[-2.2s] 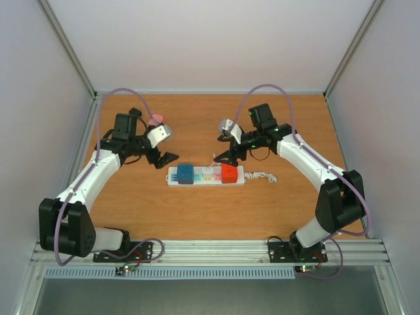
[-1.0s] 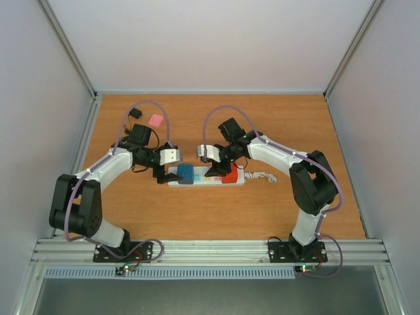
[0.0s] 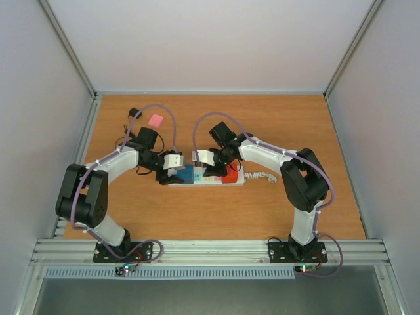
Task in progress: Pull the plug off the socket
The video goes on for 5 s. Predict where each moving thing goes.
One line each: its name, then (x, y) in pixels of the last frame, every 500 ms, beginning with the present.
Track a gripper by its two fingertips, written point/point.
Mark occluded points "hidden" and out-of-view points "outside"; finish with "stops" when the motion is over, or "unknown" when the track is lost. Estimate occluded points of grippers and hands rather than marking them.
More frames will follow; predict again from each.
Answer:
blue cube adapter: (185, 174) (185, 174) (185, 175) (185, 172) (186, 168) (179, 160) (168, 140) (155, 121) (131, 125) (108, 129) hidden
robot's left gripper: (186, 165)/(184, 182) (186, 166)/(184, 180) (185, 166)/(185, 181) (186, 163)/(185, 177) (186, 160)/(186, 175) (177, 153)/(179, 167) (164, 134)/(169, 147) (151, 112)/(160, 123) (119, 120)/(131, 129) (101, 120)/(111, 131) (102, 124)/(109, 136)
robot's right gripper: (204, 176)/(202, 170) (205, 176)/(202, 170) (204, 176)/(202, 170) (204, 175)/(202, 169) (205, 175)/(202, 169) (204, 177)/(200, 164) (200, 174)/(194, 155) (199, 167)/(194, 144) (204, 162)/(202, 138) (208, 163)/(207, 140) (212, 161)/(211, 138)

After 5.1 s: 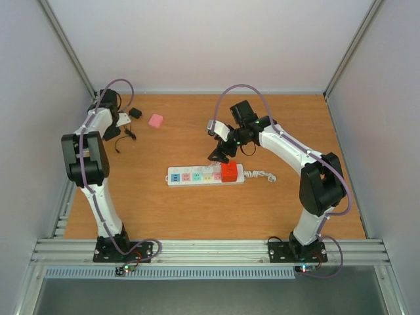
robot's left gripper: (102, 124)/(109, 136) (106, 122)/(112, 138) (110, 119)/(118, 136) (133, 110)/(143, 127) (172, 135)/(176, 152) (189, 151)/(191, 168) (201, 158)/(201, 174) (207, 165)/(205, 179) (207, 169)/(206, 175) (207, 168)/(207, 174) (210, 166)/(209, 172)
robot's right gripper: (212, 161)/(211, 138) (214, 160)/(214, 137) (220, 158)/(220, 136) (231, 168)/(229, 146) (238, 181)/(234, 159) (233, 180)/(229, 159) (229, 181)/(225, 165) stops

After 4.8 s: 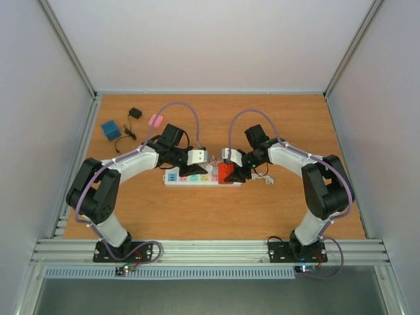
white charger with cable: (207, 169) (205, 164) (184, 148) (168, 138) (156, 140) (152, 142) (156, 148) (166, 144) (165, 148) (156, 149) (152, 146)
robot's left gripper: (208, 166)/(208, 172) (206, 161)/(206, 168) (182, 143)/(183, 148) (165, 133)/(168, 137) (154, 137)/(157, 138) (149, 138)/(153, 139) (154, 144)/(157, 145) (163, 139)/(166, 140) (163, 143)/(165, 144) (154, 145)/(157, 145) (149, 142)/(152, 142)

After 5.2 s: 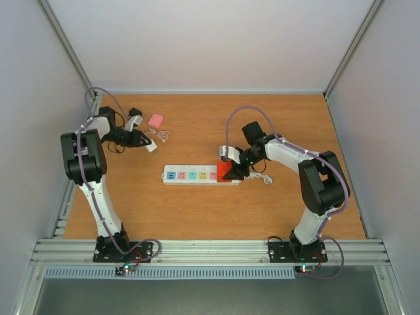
robot's left gripper: (147, 142)/(151, 143) (142, 143)/(150, 143) (152, 136)/(162, 145) (182, 154)/(184, 173) (194, 162)/(193, 181) (197, 164)/(195, 182) stops

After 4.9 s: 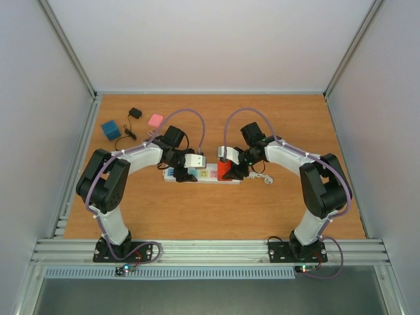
red cube adapter: (225, 171) (225, 167) (222, 165) (221, 152) (217, 132) (215, 116) (214, 114) (213, 116) (207, 118) (175, 124) (137, 139)
robot's left gripper: (198, 163)/(197, 180) (199, 163)/(197, 180) (199, 162)/(198, 179) (199, 156)/(200, 176) (199, 131)/(206, 153) (199, 113)/(212, 133) (207, 105)/(219, 123) (211, 108)/(221, 122) (208, 112)/(217, 125) (171, 117)/(182, 126) (133, 136)/(146, 141)
robot's right gripper: (224, 179)/(220, 164) (224, 175)/(220, 161) (221, 173)/(218, 159) (222, 168)/(220, 153) (215, 138)/(218, 125) (211, 118)/(217, 110) (210, 117)/(216, 111) (209, 117)/(216, 112) (208, 120)/(217, 112) (209, 124)/(218, 110) (213, 139)/(219, 120)

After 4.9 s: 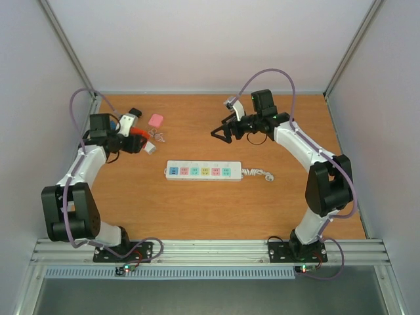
red cube adapter: (138, 138) (129, 151) (125, 157) (122, 164) stops
white power strip: (203, 171) (203, 171) (203, 171) (203, 171) (204, 171) (205, 170) (217, 166) (246, 158) (272, 154) (279, 155) (279, 155)
robot's left gripper: (134, 135)/(147, 140) (123, 148)/(136, 153) (119, 158)/(132, 163) (117, 160)/(131, 166) (113, 157)/(133, 165) (110, 148)/(131, 157) (107, 134)/(128, 143) (108, 123)/(130, 131) (118, 117)/(139, 126) (118, 105)/(140, 112) (82, 80)/(106, 81)
robot's right gripper: (213, 138)/(219, 120) (213, 159)/(216, 138) (210, 169)/(211, 148) (209, 178)/(207, 157) (211, 181)/(207, 160) (211, 182)/(207, 164) (223, 177)/(223, 159) (247, 171)/(253, 155) (270, 164)/(282, 152) (274, 152)/(291, 141) (277, 107)/(296, 97)

